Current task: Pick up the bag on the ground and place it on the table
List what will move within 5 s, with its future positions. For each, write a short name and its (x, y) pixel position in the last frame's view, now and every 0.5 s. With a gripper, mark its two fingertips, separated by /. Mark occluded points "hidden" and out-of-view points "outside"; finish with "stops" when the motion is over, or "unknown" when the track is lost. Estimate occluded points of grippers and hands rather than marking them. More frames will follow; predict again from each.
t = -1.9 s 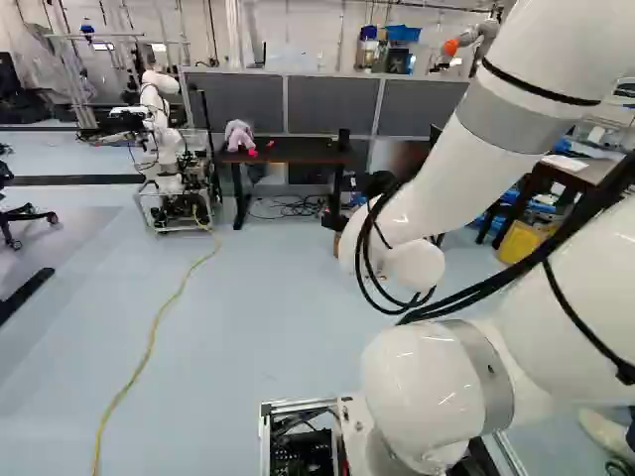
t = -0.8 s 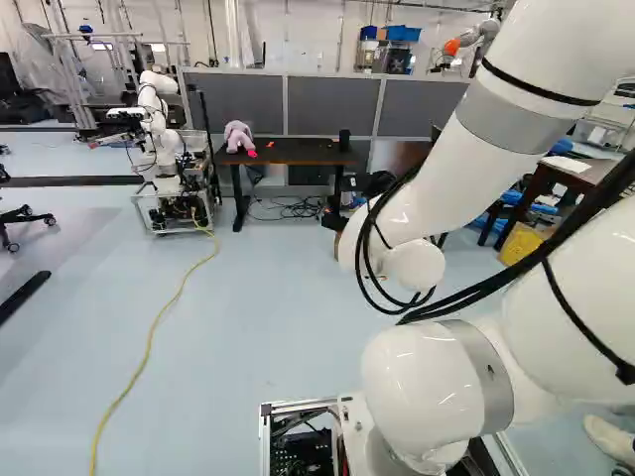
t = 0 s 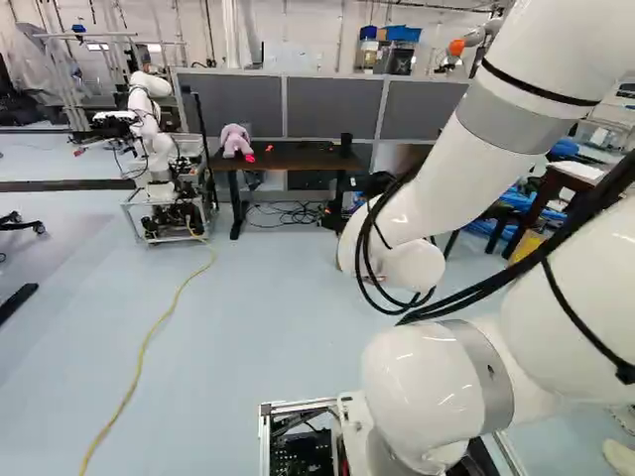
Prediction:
brown paper bag: (361, 258) (344, 265) (323, 271) (318, 279) (316, 289) (317, 301) (319, 310) stops
robot's right gripper: (328, 213)/(371, 212) (328, 213)/(371, 212) (328, 213)/(371, 212) (328, 213)/(371, 212) (328, 213)/(371, 212) (328, 213)/(371, 212) (328, 211)/(370, 210) (326, 205)/(367, 204) (318, 200)/(357, 198) (307, 207)/(344, 204) (298, 216)/(332, 212)

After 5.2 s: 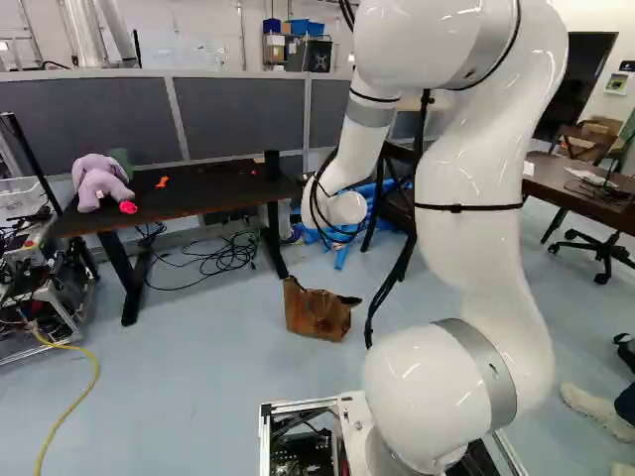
robot's right gripper: (294, 220)/(328, 215) (292, 231)/(323, 224) (292, 243)/(321, 235) (293, 254)/(322, 245) (296, 267)/(323, 256) (297, 277)/(322, 263) (300, 286)/(319, 266) (302, 294)/(315, 269) (304, 301)/(315, 276) (307, 309)/(317, 285) (312, 312)/(324, 289)

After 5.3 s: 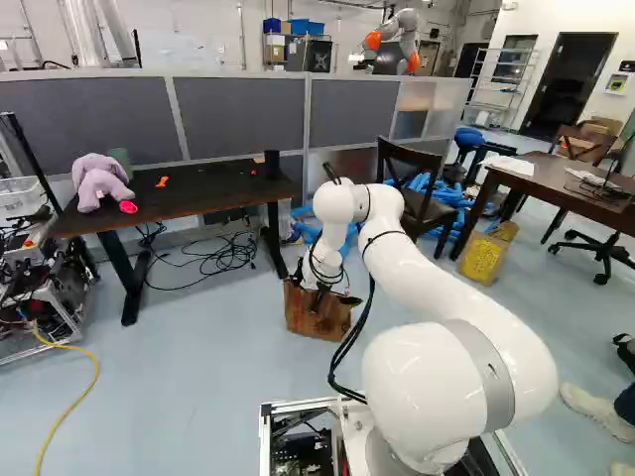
brown paper bag: (319, 311) (318, 314) (317, 313) (317, 308) (317, 302) (317, 297) (314, 297) (309, 302) (307, 309) (306, 316) (310, 321)
robot's right gripper: (313, 314)/(323, 292) (317, 307)/(319, 303) (318, 302)/(318, 302) (318, 297)/(319, 296) (319, 292)/(319, 291) (319, 286)/(319, 285) (317, 286)/(317, 285) (308, 288)/(309, 287) (307, 295)/(307, 294) (306, 301)/(307, 300) (312, 307)/(313, 306)

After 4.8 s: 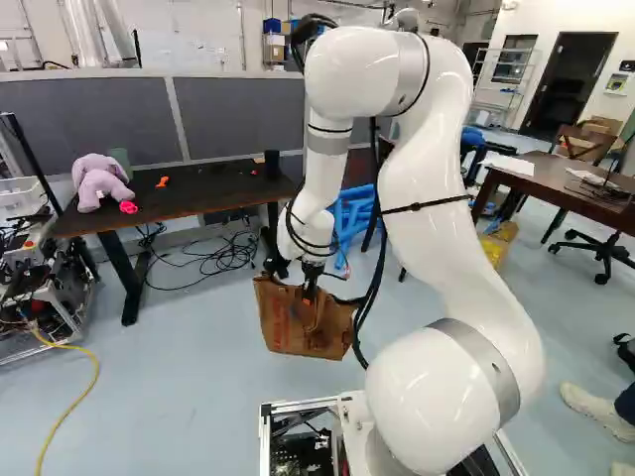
brown paper bag: (307, 319) (313, 324) (316, 325) (320, 325) (326, 323) (330, 324) (333, 316) (340, 299) (352, 278) (353, 254) (344, 246)
robot's right gripper: (307, 304)/(308, 303) (315, 308)/(316, 307) (317, 307)/(318, 306) (319, 307)/(319, 306) (328, 302)/(329, 301) (330, 307)/(331, 306) (335, 294)/(336, 293) (341, 277)/(342, 276) (349, 258)/(351, 257) (350, 237)/(351, 236) (342, 229)/(343, 229)

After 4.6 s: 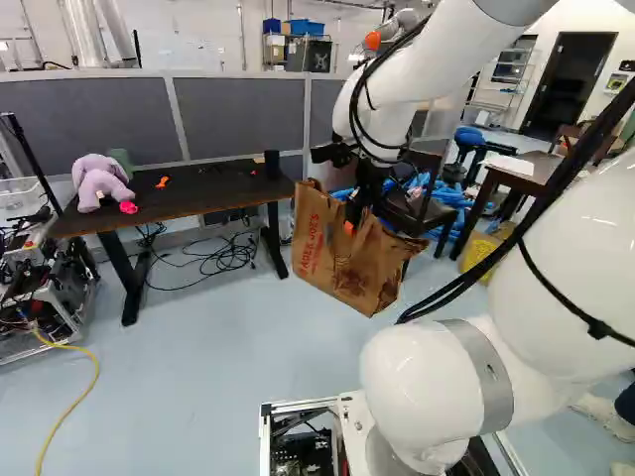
brown paper bag: (352, 249) (342, 245) (331, 237) (325, 227) stops
robot's right gripper: (349, 232)/(350, 232) (340, 229)/(340, 228) (329, 216)/(330, 216) (323, 206)/(324, 205) stops

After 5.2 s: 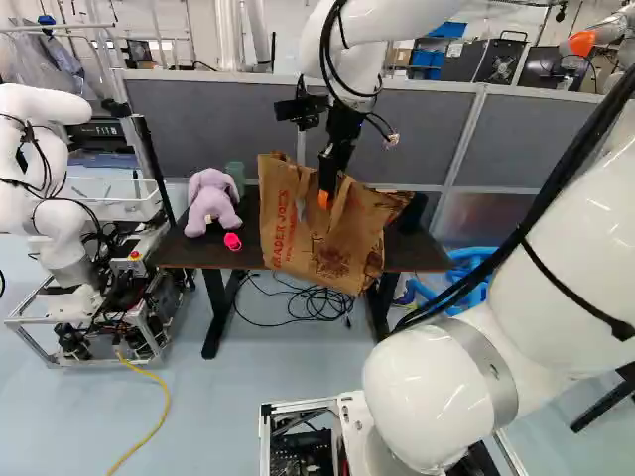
brown paper bag: (325, 225) (324, 223) (322, 219) (333, 214) (344, 208) (348, 203) (343, 197) (339, 195) (338, 203) (338, 210) (341, 211)
robot's right gripper: (323, 206)/(324, 205) (323, 204)/(324, 203) (321, 200)/(322, 200) (330, 195)/(331, 194) (343, 190)/(344, 190) (349, 185)/(350, 185) (342, 180)/(343, 180) (338, 178)/(339, 178) (337, 188)/(338, 188) (336, 196)/(337, 195) (331, 198)/(342, 191)

